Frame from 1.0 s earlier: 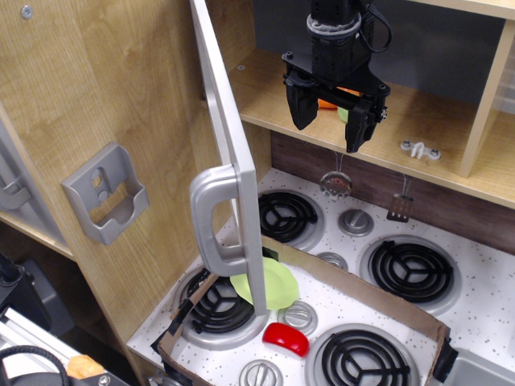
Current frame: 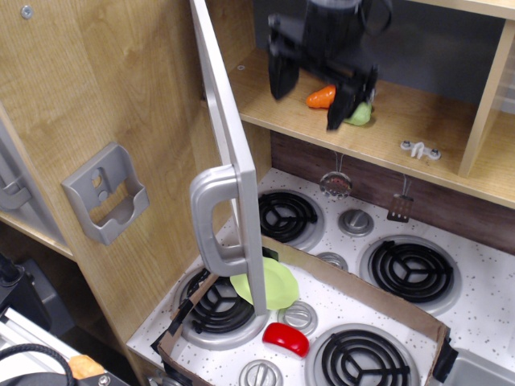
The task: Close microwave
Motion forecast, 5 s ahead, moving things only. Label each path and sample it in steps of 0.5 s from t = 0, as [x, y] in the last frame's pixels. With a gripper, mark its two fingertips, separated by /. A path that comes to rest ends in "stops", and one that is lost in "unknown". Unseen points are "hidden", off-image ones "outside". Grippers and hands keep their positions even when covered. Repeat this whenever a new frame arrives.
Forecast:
gray microwave door: [224, 129] [224, 129] [224, 129] [224, 129] [224, 129] [241, 125] [290, 113] [317, 96] [344, 80] stops
black robot gripper: [278, 99]/[332, 129] outside outside [121, 20]/[185, 53] [105, 121]/[177, 159] [145, 149]/[205, 183] [196, 146]/[249, 175] [242, 110]/[290, 139] [289, 73]/[331, 103] [295, 67]/[339, 101] [299, 62]/[345, 99]

